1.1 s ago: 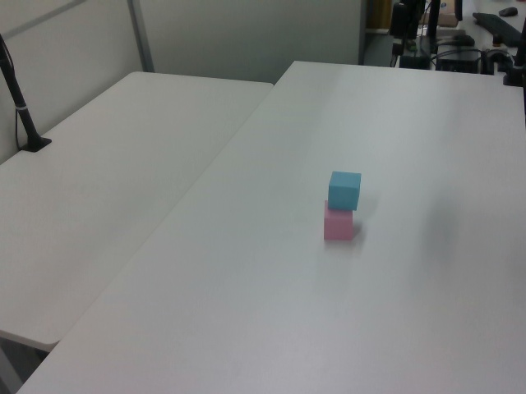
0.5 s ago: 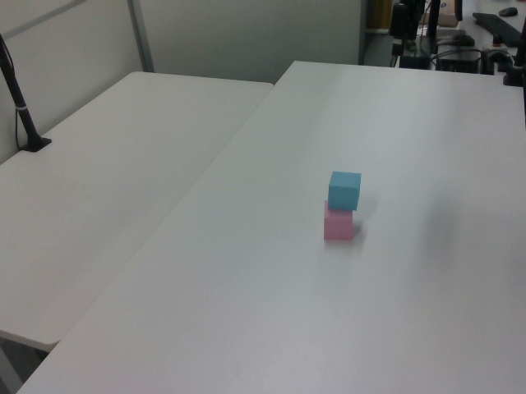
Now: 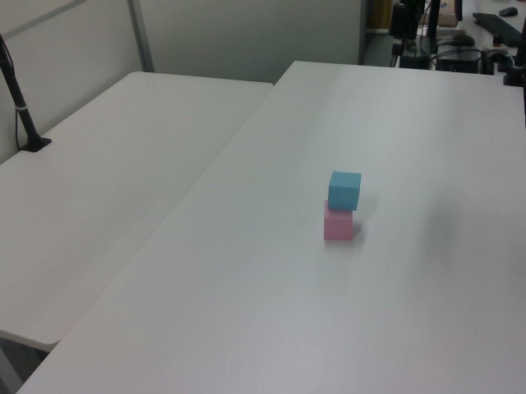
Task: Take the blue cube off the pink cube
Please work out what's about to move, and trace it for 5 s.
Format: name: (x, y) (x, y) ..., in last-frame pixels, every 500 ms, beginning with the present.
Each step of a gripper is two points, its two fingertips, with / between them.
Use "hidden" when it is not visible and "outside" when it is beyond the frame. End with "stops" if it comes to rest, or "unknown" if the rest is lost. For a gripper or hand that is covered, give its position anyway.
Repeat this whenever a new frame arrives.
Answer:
blue cube: (344, 190) (344, 190) (344, 190) (344, 190) (344, 190) (344, 190) (344, 191) (341, 188) (341, 152) (349, 135) (358, 139)
gripper: (410, 39)/(397, 55) (407, 43)/(396, 59) (391, 71)/(390, 86) (366, 121)/(361, 139) (353, 152)/(344, 171) (349, 165)/(340, 185) (348, 179)/(340, 200) (345, 190)/(341, 204) (341, 144)/(337, 156) (349, 131)/(346, 141) (363, 133)/(361, 143)

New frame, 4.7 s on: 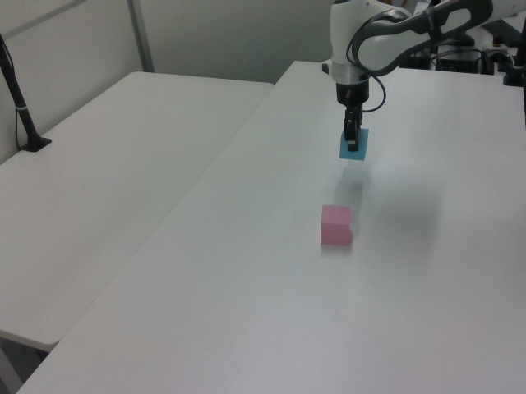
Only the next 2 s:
blue cube: (354, 144) (360, 135) (353, 148) stops
gripper: (356, 141)/(353, 151) (362, 132)/(360, 142) (357, 143)/(354, 155) (357, 117)/(349, 134) (383, 52)/(365, 65)

